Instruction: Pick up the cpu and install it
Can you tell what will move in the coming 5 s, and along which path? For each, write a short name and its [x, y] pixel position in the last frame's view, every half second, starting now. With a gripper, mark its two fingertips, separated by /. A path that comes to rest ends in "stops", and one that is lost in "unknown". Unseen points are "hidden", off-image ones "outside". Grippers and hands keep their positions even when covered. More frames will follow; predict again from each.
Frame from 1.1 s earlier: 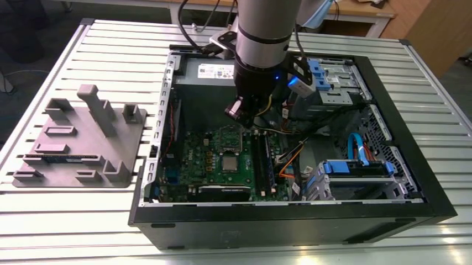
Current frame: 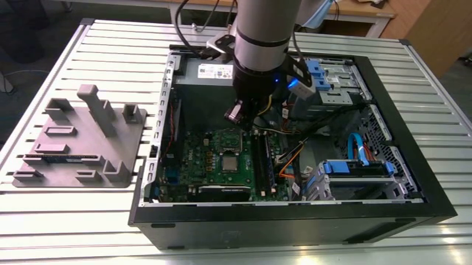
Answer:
metal CPU socket load plate: [230, 141] [230, 142] [230, 142] [230, 143] [230, 144] [230, 153] [229, 163] stops
gripper: [248, 134]/[248, 134] [247, 136]/[247, 136] [247, 138]/[247, 138] stops

